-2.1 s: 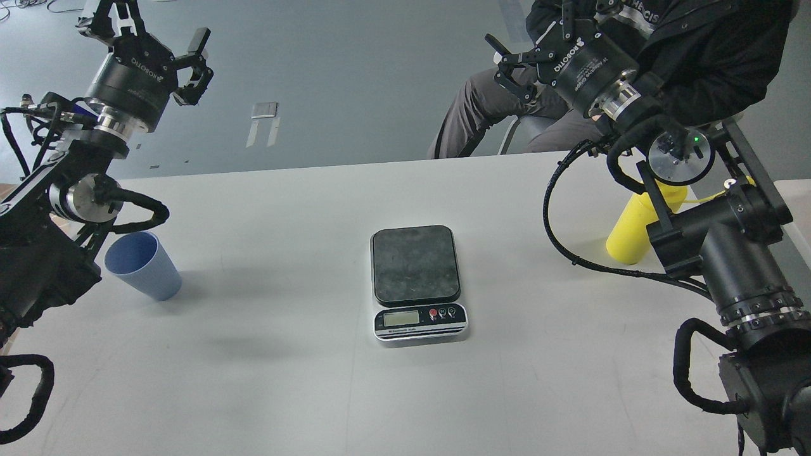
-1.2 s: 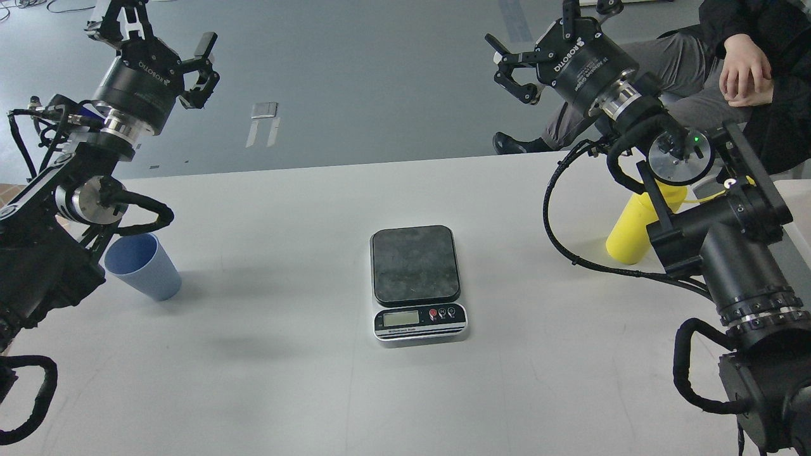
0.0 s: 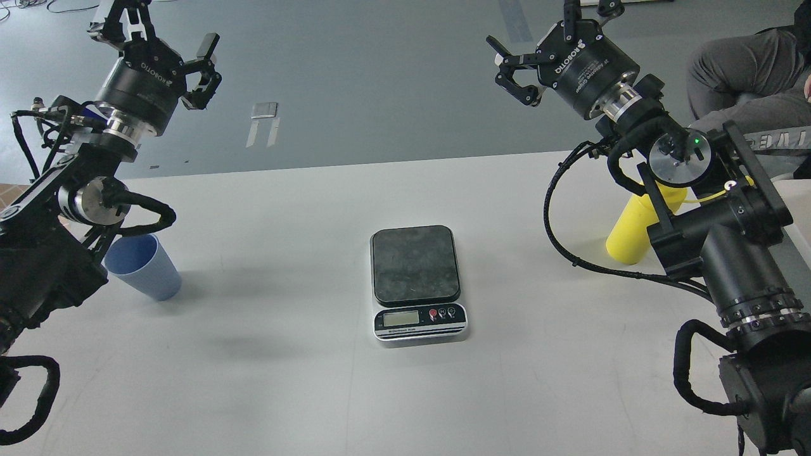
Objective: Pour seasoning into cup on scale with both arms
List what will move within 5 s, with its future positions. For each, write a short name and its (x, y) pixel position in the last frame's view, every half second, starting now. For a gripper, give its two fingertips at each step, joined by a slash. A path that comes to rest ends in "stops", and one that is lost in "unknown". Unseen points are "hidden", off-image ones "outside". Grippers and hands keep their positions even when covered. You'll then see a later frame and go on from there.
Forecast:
robot's left gripper: outside/(209, 32) outside/(209, 32) outside/(206, 31) outside/(205, 30) outside/(201, 34) outside/(206, 37) outside/(202, 36) outside/(214, 51) (217, 21)/(218, 63) (165, 154)/(118, 135) (114, 215)/(67, 202)

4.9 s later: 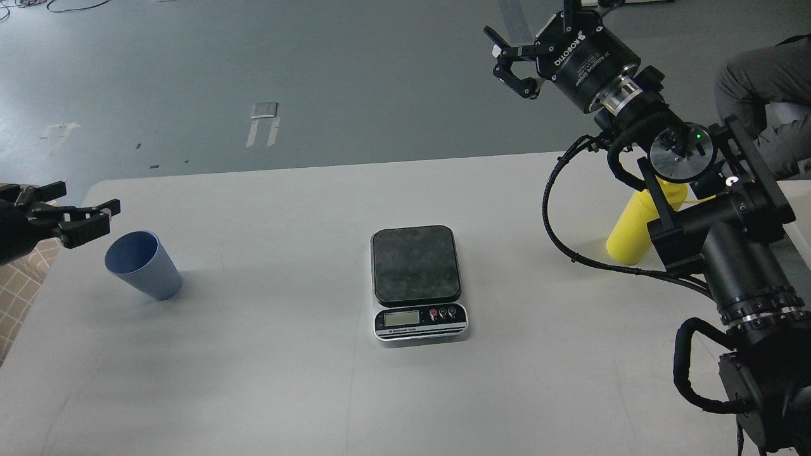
blue ribbed cup: (143, 265) (143, 265) (143, 265) (144, 263) (144, 260) (185, 230) (262, 174) (369, 175) (415, 211) (417, 220) (419, 228)
robot's left gripper: (115, 209)/(67, 194) (124, 231)/(81, 221) (127, 246)/(96, 241) (107, 242)/(107, 242) (113, 245)/(113, 245) (120, 183)/(120, 183) (225, 129)/(225, 129) (362, 147)/(362, 147) (407, 187)/(407, 187) (407, 193)/(407, 193) (407, 194)/(407, 194)
robot's right gripper: outside/(492, 25) outside/(492, 28) outside/(492, 28) outside/(493, 27) outside/(493, 26) outside/(495, 24) outside/(503, 17) outside/(512, 8) outside/(517, 5) stops

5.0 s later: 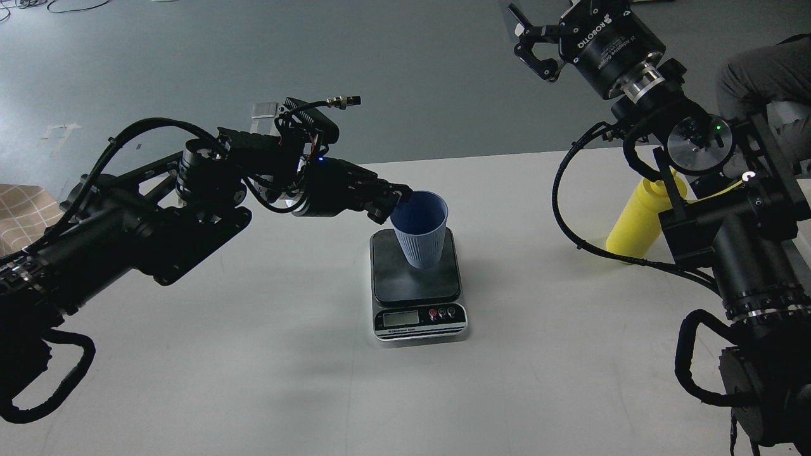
robot's left gripper: (408, 195)/(408, 195) (410, 196)/(410, 196) (409, 199)/(409, 199) (412, 205)/(401, 196) (423, 199)/(390, 178) (384, 97)/(356, 108) outside/(227, 12) (147, 9)/(201, 58) stops
robot's right gripper: outside/(517, 3) outside/(517, 3) outside/(517, 3) outside/(517, 3) outside/(517, 6) outside/(517, 7) outside/(518, 12) outside outside outside/(764, 106) (808, 200)/(730, 223)

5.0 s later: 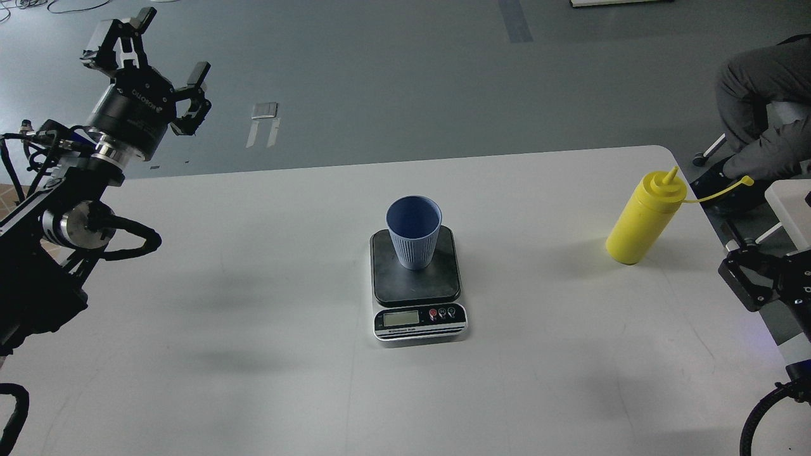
yellow squeeze bottle: (646, 217) (646, 217) (646, 217) (646, 217) (645, 215) (644, 213) (660, 163) (590, 125) (518, 88) (451, 76) (431, 99)
robot's left gripper: (149, 12)/(201, 61) (149, 5)/(202, 55) (148, 4)/(200, 55) (148, 3)/(200, 54) (148, 2)/(200, 53) (148, 2)/(200, 53) (149, 2)/(202, 53) outside/(205, 50) outside/(204, 46) stops
robot's right gripper: outside/(734, 216) (750, 238)/(684, 249) (709, 231)/(651, 238) (686, 221)/(632, 230) (678, 213)/(625, 222) (647, 201)/(625, 206) (664, 148)/(644, 157) (607, 57)/(597, 78) (502, 73)/(513, 86) (422, 90)/(439, 95) (400, 113)/(419, 113)

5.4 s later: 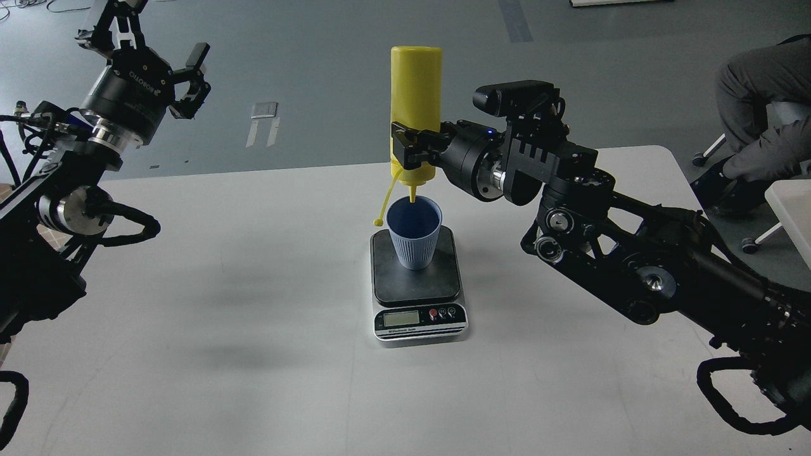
yellow squeeze bottle: (416, 117) (418, 118) (420, 120) (437, 94) (505, 36) (570, 59) (610, 127) (650, 195) (642, 214) (639, 223) (639, 225)
robot's left gripper: outside/(200, 42) outside/(200, 41) outside/(198, 41) outside/(194, 39) outside/(196, 39) outside/(197, 33) outside/(200, 31) stops
robot's right gripper: (401, 127)/(414, 126) (408, 131)/(414, 130) (410, 129)/(410, 129) (427, 100)/(427, 100) (493, 20)/(493, 20) (618, 47)/(618, 47) (657, 150)/(657, 150) (646, 188)/(646, 188) (638, 204)/(638, 204) (667, 210)/(615, 219) (679, 210)/(624, 222)

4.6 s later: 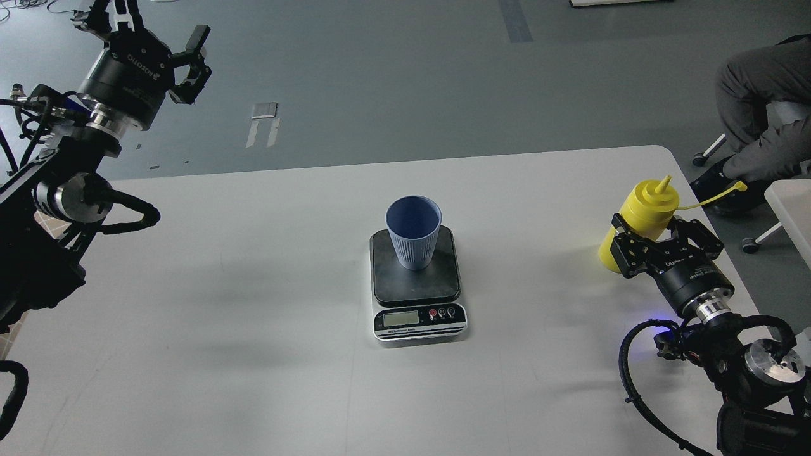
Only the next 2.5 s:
robot's left gripper: outside/(200, 24) outside/(198, 25) outside/(200, 25) outside/(198, 23) outside/(200, 16) outside
robot's right gripper: (669, 211)/(617, 220) (681, 220)/(626, 231) (699, 232)/(638, 248) (739, 153)/(661, 194) outside outside

